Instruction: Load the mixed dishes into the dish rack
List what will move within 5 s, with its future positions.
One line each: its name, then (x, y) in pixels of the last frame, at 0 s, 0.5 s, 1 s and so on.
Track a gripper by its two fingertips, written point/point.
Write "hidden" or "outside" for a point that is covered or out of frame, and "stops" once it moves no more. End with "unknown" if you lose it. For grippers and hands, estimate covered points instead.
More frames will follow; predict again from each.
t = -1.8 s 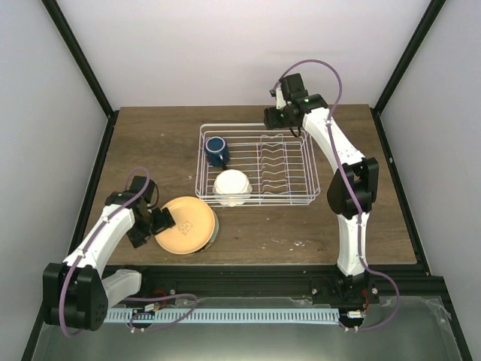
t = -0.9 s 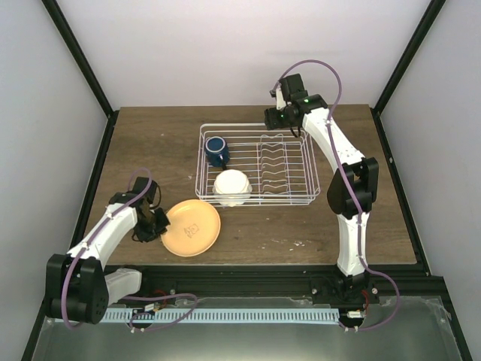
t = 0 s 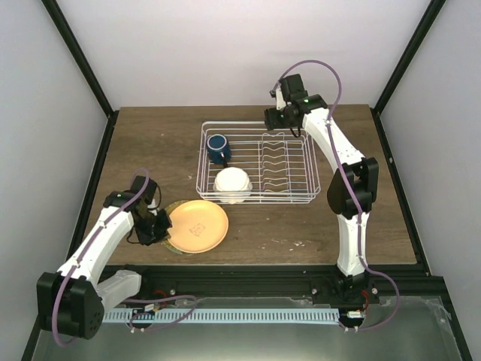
orange plate: (198, 226) (212, 220) (216, 188) (222, 159) (226, 145) (229, 141) (239, 132) (255, 122) (270, 124) (277, 130) (276, 136)
robot's left gripper: (169, 237)/(169, 237) (180, 229)/(180, 229) (185, 191)/(185, 191) (190, 156)/(190, 156) (199, 149)/(199, 149) (202, 145)/(202, 145) (190, 137)/(213, 132) (169, 144)/(194, 139) (169, 146)/(194, 142) stops
robot's right gripper: (267, 122)/(283, 120) (265, 124)/(282, 122) (269, 117)/(286, 118) (267, 123)/(280, 128) (247, 137)/(258, 140) (247, 139)/(249, 140) (252, 130)/(254, 130) (273, 97)/(275, 95) (290, 118)/(291, 115) (290, 120)/(291, 117) (289, 127)/(290, 123)

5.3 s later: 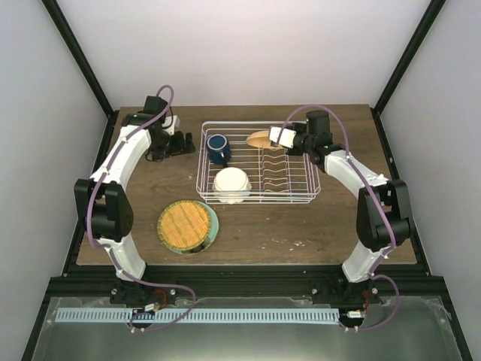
woven bamboo plate: (184, 225) (184, 225) (184, 225) (184, 225) (185, 225) (187, 226) (188, 226) (186, 226) (176, 218) (162, 199) (158, 173)
robot's left gripper: (169, 156)/(193, 151) (158, 187)/(184, 180) (152, 207)/(179, 199) (152, 225)/(178, 215) (160, 240)/(180, 227) (163, 241)/(175, 231) (164, 241)/(168, 238) (163, 239)/(165, 237) (155, 224)/(156, 223) (145, 206)/(146, 205) (140, 176)/(141, 176)
robot's right gripper: (279, 136)/(280, 132) (275, 154)/(280, 128) (270, 159)/(277, 130) (263, 139)/(274, 110) (253, 145)/(263, 117) (252, 151)/(261, 122) (252, 154)/(261, 125) (253, 155)/(262, 126) (252, 155)/(261, 126) (251, 154)/(260, 126) (247, 148)/(261, 125)

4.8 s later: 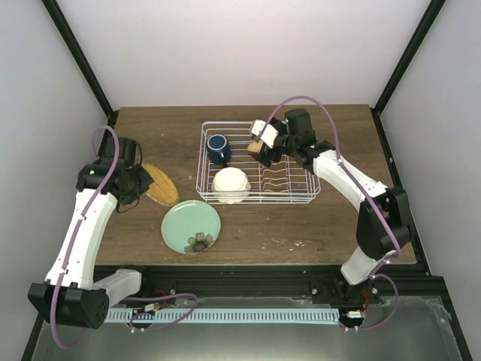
woven bamboo plate: (158, 183) (157, 151) (187, 136) (201, 140) (206, 142) (211, 145) (232, 148) (259, 165) (276, 154) (276, 137) (276, 146)
robot's left gripper: (141, 186)/(142, 186) (142, 158)/(143, 158) (165, 143)/(166, 143) (178, 148)/(178, 148) (181, 149)/(182, 149) (169, 155)/(188, 146) (162, 159)/(185, 149) (163, 160)/(186, 150) stops
robot's right gripper: (249, 154)/(260, 128) (242, 131)/(258, 112) (230, 136)/(241, 126) (225, 139)/(227, 136) (216, 145)/(216, 144) (219, 146)/(220, 146) (242, 140)/(242, 139) (268, 161)/(269, 160) (287, 147)/(287, 146) (287, 135)/(287, 134) (289, 148)/(289, 147)

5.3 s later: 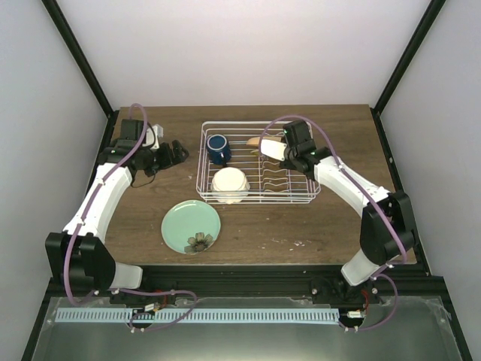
green flower plate: (191, 226) (191, 226) (191, 226) (191, 226) (191, 226) (195, 224) (200, 222) (203, 222) (204, 229) (210, 235) (221, 224)
robot's left gripper: (165, 164)/(188, 154) (164, 168)/(187, 157) (153, 195)/(178, 182) (152, 223)/(175, 206) (157, 242)/(176, 222) (167, 234)/(180, 217) (174, 232)/(176, 230) (174, 226)/(175, 225) (176, 233)/(177, 233) (182, 232)/(183, 232) (193, 219)/(194, 219)
robot's right gripper: (282, 149)/(282, 148) (277, 154)/(279, 147) (264, 151)/(268, 139) (242, 130)/(248, 119) (238, 136)/(245, 126) stops

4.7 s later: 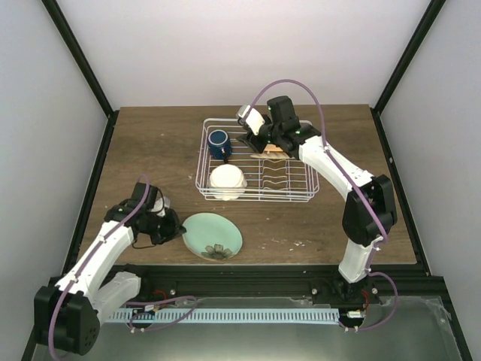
green flower plate: (212, 236) (224, 218) (227, 199) (220, 165) (223, 146) (224, 140) (230, 150) (250, 157) (265, 166) (269, 166) (275, 152)
robot's left gripper: (185, 232)/(185, 231) (197, 208)/(197, 208) (201, 191)/(201, 191) (190, 155)/(190, 155) (196, 139)/(196, 138) (197, 134)/(197, 134) (184, 131)/(196, 123) (151, 128)/(170, 114) (136, 147)/(159, 133) (137, 149)/(160, 136) (138, 150)/(161, 137)
robot's right gripper: (237, 139)/(243, 129) (237, 139)/(244, 128) (237, 122)/(246, 114) (247, 122)/(257, 116) (241, 137)/(249, 133) (236, 141)/(237, 141) (241, 148)/(243, 147) (260, 156)/(261, 153) (276, 161)/(277, 157) (280, 158)/(281, 155) (285, 146)/(286, 143)

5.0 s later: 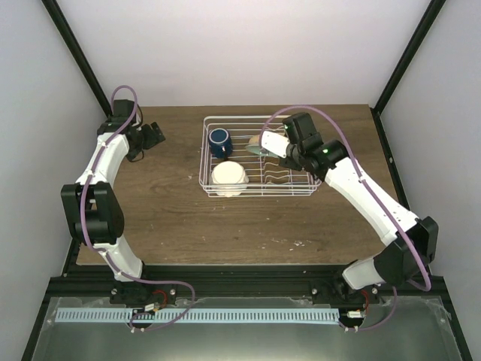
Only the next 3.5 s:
green flower plate: (275, 151) (279, 162) (279, 169) stops
robot's left gripper: (138, 150)/(161, 137) (138, 150)/(161, 137) (139, 152)/(162, 139) (141, 152)/(163, 139) (143, 153)/(165, 140) (145, 151)/(166, 138) (140, 136)/(163, 125) (136, 127)/(160, 117)
robot's right gripper: (285, 147)/(286, 144) (287, 160)/(288, 157) (284, 166)/(285, 163) (281, 167)/(282, 163) (275, 177)/(279, 156) (261, 175)/(270, 146) (257, 112)/(280, 93) (338, 103)/(365, 107)

